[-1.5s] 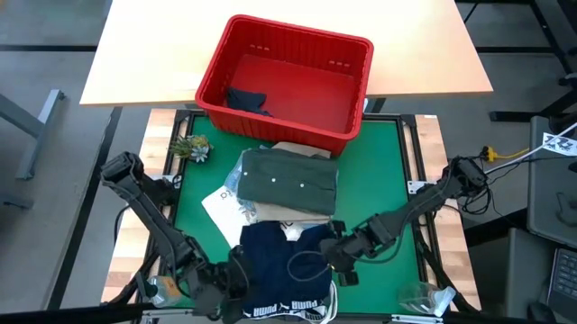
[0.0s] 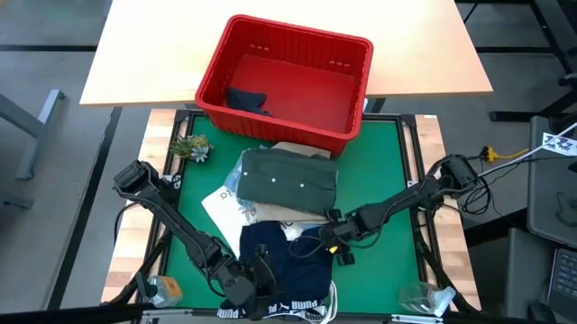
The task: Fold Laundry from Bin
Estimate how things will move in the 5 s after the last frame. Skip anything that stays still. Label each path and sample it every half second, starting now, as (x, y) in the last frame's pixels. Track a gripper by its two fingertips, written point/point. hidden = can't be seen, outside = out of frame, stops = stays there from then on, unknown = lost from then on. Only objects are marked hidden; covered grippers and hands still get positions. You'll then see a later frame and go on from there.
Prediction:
robot's left gripper: (285, 282)/(285, 290) (289, 285)/(288, 293) (311, 293)/(309, 301) (329, 305)/(327, 313) (325, 301)/(323, 308) (324, 299)/(322, 306) (314, 301)/(313, 308) (318, 302)/(317, 310) (313, 303)/(313, 310) (308, 305)/(308, 312) (306, 297)/(305, 304)
robot's right gripper: (329, 247)/(327, 237) (327, 250)/(327, 248) stops

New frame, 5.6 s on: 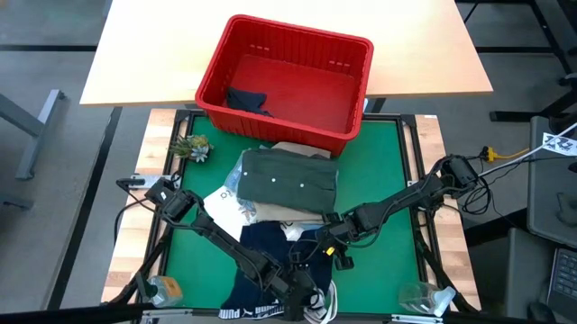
navy boxer shorts: (279, 272) (279, 271) (281, 269) (289, 246) (296, 212) (280, 157) (285, 121) (289, 147) (293, 172) (297, 197) (292, 220)
robot's left gripper: (311, 286)/(311, 292) (312, 291)/(312, 291) (312, 287)/(312, 287) (297, 266)/(297, 266) (264, 207)/(264, 207) (230, 137)/(230, 137) (243, 89)/(243, 89) (254, 131)/(254, 131) (277, 197)/(277, 197) (280, 234)/(280, 234) (262, 270)/(262, 270)
robot's right gripper: (326, 249)/(326, 248) (332, 246)/(332, 245) (334, 238)/(334, 238) (340, 211)/(340, 211) (349, 167)/(349, 167) (358, 116)/(359, 116) (353, 78)/(353, 78) (362, 107)/(362, 106) (368, 170)/(368, 169) (376, 217)/(376, 217) (356, 261)/(356, 261)

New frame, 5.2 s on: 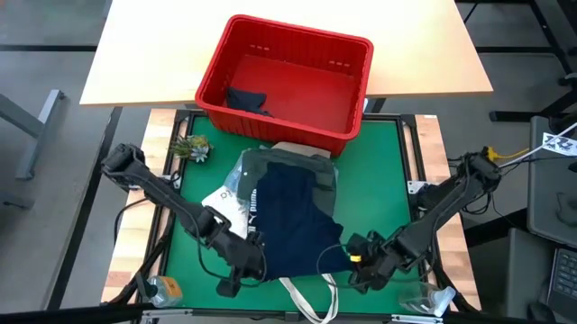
robot's left gripper: (259, 279)/(259, 279) (268, 271)/(268, 272) (268, 269)/(266, 277) (265, 243)/(264, 251) (252, 184)/(255, 191) (250, 174)/(253, 181) stops
robot's right gripper: (351, 265)/(351, 265) (348, 264)/(348, 264) (349, 268)/(351, 264) (343, 262)/(346, 253) (320, 198)/(324, 190) (311, 181)/(316, 174) (309, 185)/(313, 178) (320, 181)/(320, 181) (337, 196)/(337, 196) (341, 212)/(341, 211) (337, 214)/(341, 206)

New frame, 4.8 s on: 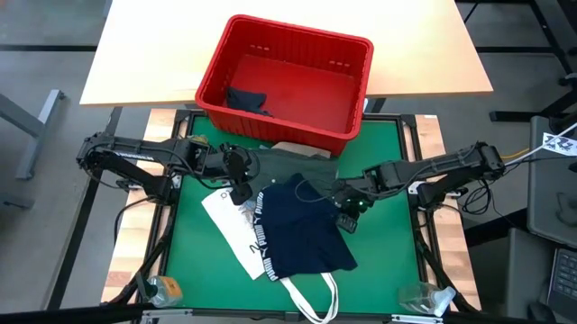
navy boxer shorts: (297, 232) (297, 231) (297, 231) (297, 230) (297, 230) (299, 229) (299, 229) (299, 229) (296, 223) (293, 215) (291, 211)
robot's left gripper: (250, 171)/(253, 178) (250, 171)/(253, 178) (250, 171)/(253, 178) (250, 171)/(253, 178) (250, 171)/(253, 178) (267, 179)/(268, 186) (275, 180)/(276, 186) (275, 184)/(275, 184) (254, 177)/(254, 177) (241, 174)/(241, 174) (235, 176)/(235, 176)
robot's right gripper: (340, 218)/(343, 212) (315, 194)/(316, 184) (297, 183)/(296, 174) (296, 182)/(296, 175) (314, 175)/(314, 174) (337, 180)/(337, 179) (342, 181)/(342, 180) (342, 180)/(342, 180) (337, 167)/(337, 167) (324, 152)/(324, 151) (324, 145)/(324, 144)

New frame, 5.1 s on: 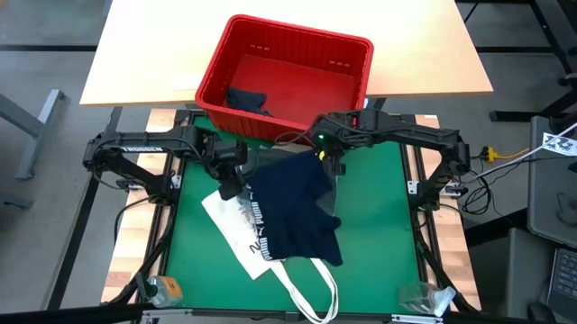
navy boxer shorts: (290, 211) (294, 223) (298, 228) (299, 230) stops
robot's left gripper: (235, 177)/(235, 177) (246, 201)/(246, 201) (257, 240)/(257, 240) (264, 257)/(264, 257) (270, 254)/(270, 254) (271, 252)/(271, 256) stops
robot's right gripper: (326, 146)/(326, 146) (337, 173)/(337, 173) (348, 217)/(348, 217) (345, 253)/(345, 253) (342, 252)/(342, 252) (343, 252)/(343, 252) (343, 264)/(342, 255) (342, 270)/(340, 259) (341, 261)/(340, 250) stops

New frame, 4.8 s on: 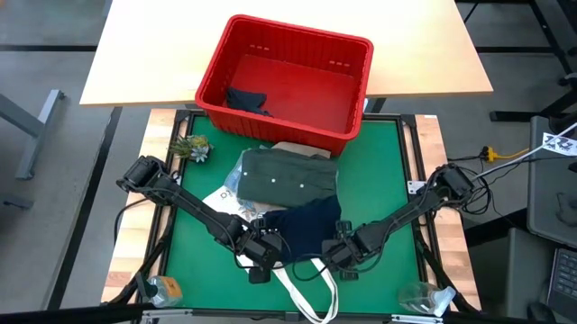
navy boxer shorts: (301, 231) (301, 231) (300, 232) (300, 232) (300, 232) (300, 232) (301, 233) (303, 230) (298, 209) (295, 168) (294, 149)
robot's left gripper: (272, 252)/(273, 257) (275, 259)/(275, 264) (273, 261)/(272, 271) (274, 251)/(274, 264) (272, 242)/(273, 251) (269, 245)/(270, 251) (268, 250)/(268, 251) (263, 242)/(263, 243) (259, 215)/(259, 217) (257, 161)/(257, 162) (250, 134)/(250, 135)
robot's right gripper: (337, 258)/(336, 247) (337, 261)/(336, 251) (336, 259)/(336, 257) (336, 259)/(336, 258) (336, 259)/(336, 259) (336, 259)/(336, 259) (338, 259)/(338, 259) (344, 249)/(344, 249) (340, 206)/(340, 206) (342, 155)/(342, 155) (345, 138)/(345, 138)

